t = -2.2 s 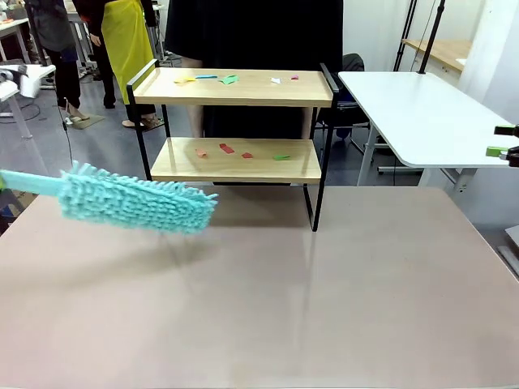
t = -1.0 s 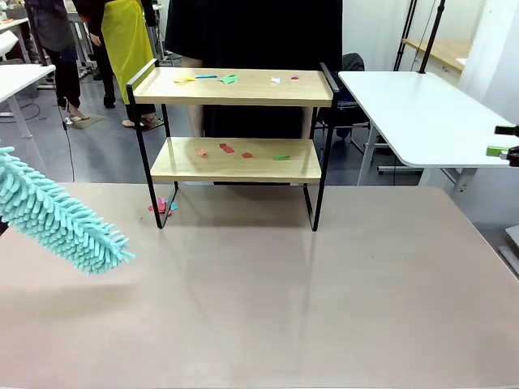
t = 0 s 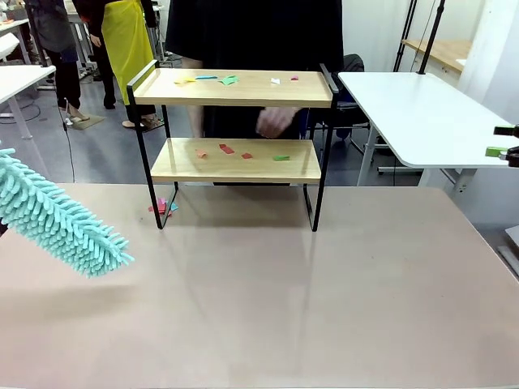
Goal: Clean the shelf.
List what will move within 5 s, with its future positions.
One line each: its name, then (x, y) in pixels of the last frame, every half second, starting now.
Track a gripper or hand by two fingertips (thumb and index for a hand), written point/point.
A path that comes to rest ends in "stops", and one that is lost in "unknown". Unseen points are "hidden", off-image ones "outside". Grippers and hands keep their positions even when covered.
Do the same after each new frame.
teal microfiber duster: (37, 211) (37, 211) (37, 211) (37, 211) (63, 207) (126, 196) (190, 185) (222, 170) (235, 152) (247, 134) (264, 128)
hand on the right: (260, 128)/(258, 133) (250, 134)/(245, 139) (241, 139)/(235, 144) (240, 139)/(235, 144) (240, 139)/(235, 144) outside outside outside outside outside outside
robot's left gripper: outside outside outside outside outside (18, 133)/(23, 128) (93, 169)/(95, 163) (115, 177)/(114, 172) (149, 162)/(146, 158) (199, 156)/(194, 153) (235, 148)/(230, 146)

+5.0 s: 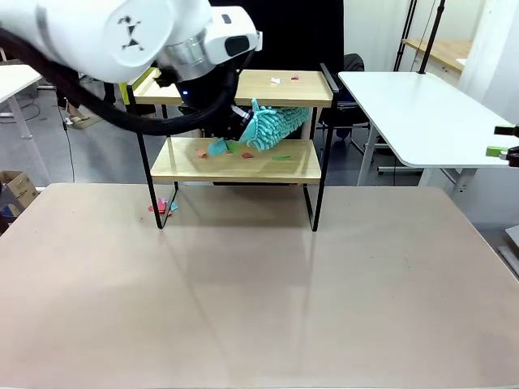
teal microfiber duster: (264, 128) (277, 129) (279, 130) (287, 135) (298, 143) (300, 152) (295, 157) (269, 156) (232, 154) (197, 151) (163, 148)
orange paper scrap: (201, 153) (201, 153) (201, 153) (201, 153) (201, 153) (201, 153) (201, 153) (201, 153) (192, 164) (177, 181) (163, 199)
red paper strip: (227, 148) (227, 148) (227, 148) (227, 148) (227, 148) hidden hidden hidden hidden hidden (113, 203)
small red paper scrap: (247, 156) (247, 156) (247, 156) (247, 156) (247, 156) hidden hidden hidden hidden hidden (181, 211)
green paper strip: (281, 158) (281, 158) (281, 158) (281, 158) hidden hidden hidden hidden hidden hidden (161, 209)
robot's left gripper: (235, 148)/(230, 146) (252, 148)/(246, 146) (257, 149)/(251, 147) (283, 154)/(276, 154) (306, 166)/(300, 167) (313, 189)/(307, 189) (305, 192)/(299, 192) (275, 194)/(269, 194) (229, 200)/(223, 200) (167, 199)/(160, 197) (151, 188)/(144, 185)

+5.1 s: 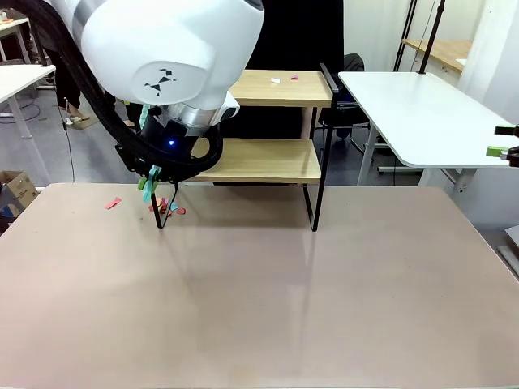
teal microfiber duster: (156, 148) (154, 148) (165, 139) (155, 139) (154, 139) (183, 149) (178, 139) (177, 133) (167, 146) (131, 180) (95, 214)
robot's left gripper: (150, 189)/(143, 186) (149, 189)/(143, 187) (155, 168)/(149, 166) (134, 169)/(129, 167) (128, 167)/(123, 164) (127, 175)/(121, 172) (114, 170)/(109, 166) (118, 153)/(114, 148) (120, 158)/(117, 154) (108, 170)/(108, 165) (32, 182)/(36, 176)

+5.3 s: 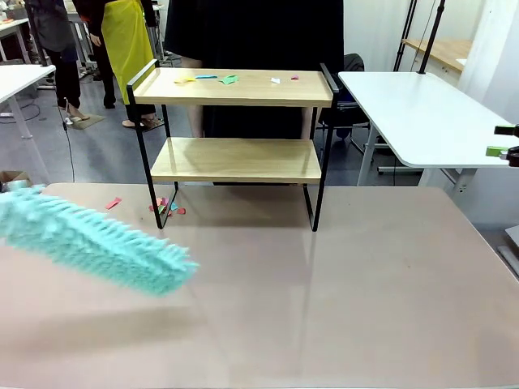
teal microfiber duster: (73, 235) (14, 271) (11, 270) (11, 272) (11, 272) (11, 272) (11, 272) (26, 255) (50, 227) (90, 171) (174, 39)
hand on the right: outside outside outside outside (274, 131)/(277, 140) (255, 103)/(255, 110) (237, 75)/(233, 80) (231, 59)/(225, 62) (232, 51)/(227, 52) (244, 62)/(240, 63) (285, 135)/(289, 142)
robot's left gripper: outside outside outside outside outside outside outside outside outside outside (14, 24)/(17, 18)

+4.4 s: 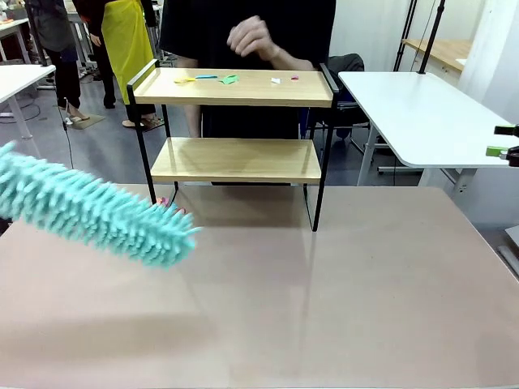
teal microfiber duster: (69, 204) (174, 39) hidden hidden (247, 6) (263, 14) (288, 27) (314, 40) (317, 63) (312, 73) (288, 73)
white paper scrap: (276, 80) hidden (276, 80) (276, 80) (276, 80) (276, 80) (276, 80) (276, 80) (276, 80) (276, 80) (262, 80)
pink paper scrap: (294, 78) hidden (294, 78) (294, 78) (294, 78) (294, 78) (294, 78) (294, 78) (294, 78) (290, 78) (267, 77)
hand on the right: (234, 44)/(228, 44) (285, 135)/(289, 142) outside outside outside outside outside outside outside outside outside
robot's left gripper: outside outside outside outside outside (277, 9)/(266, 6) (325, 35)/(316, 34) (333, 50)/(325, 50) (333, 79)/(325, 79) (325, 90)/(318, 91) (302, 92)/(295, 92)

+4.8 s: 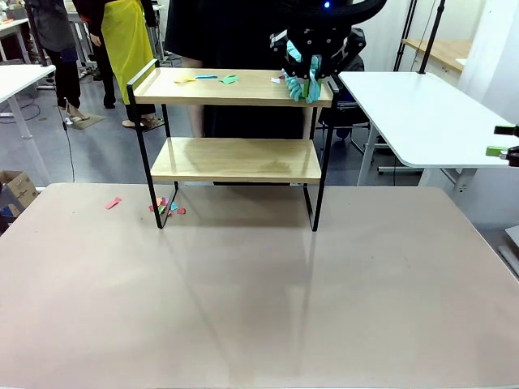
teal microfiber duster: (304, 75) (263, 72) (212, 69) (127, 47) (111, 19) (115, 16) (133, 3) (162, 21) (162, 92) (116, 188) (71, 255)
yellow paper strip: (185, 79) (185, 79) (157, 80) (127, 205) (108, 280) (105, 291) (105, 291) (105, 291) (105, 291) (105, 291) hidden
blue paper strip: (206, 77) (206, 77) (176, 77) (126, 192) (122, 226) (123, 228) (123, 228) (123, 228) (123, 228) hidden (123, 228)
folded green paper scrap: (229, 79) (224, 79) (183, 79) (178, 142) (194, 158) (198, 158) (198, 158) (198, 158) hidden (198, 158) (198, 158)
white paper scrap: (276, 80) (242, 79) hidden hidden (147, 200) stops
pink paper scrap: (282, 77) (244, 76) hidden (170, 146) (175, 150) (176, 151) (176, 151) (176, 151) hidden (176, 151) (176, 151)
robot's left gripper: (314, 93)/(307, 93) (272, 92)/(264, 92) (215, 89)/(207, 88) (130, 71)/(121, 67) (107, 26)/(97, 20) (115, 31)/(104, 25) outside (82, 36)/(77, 31) (16, 84)/(17, 78) outside outside

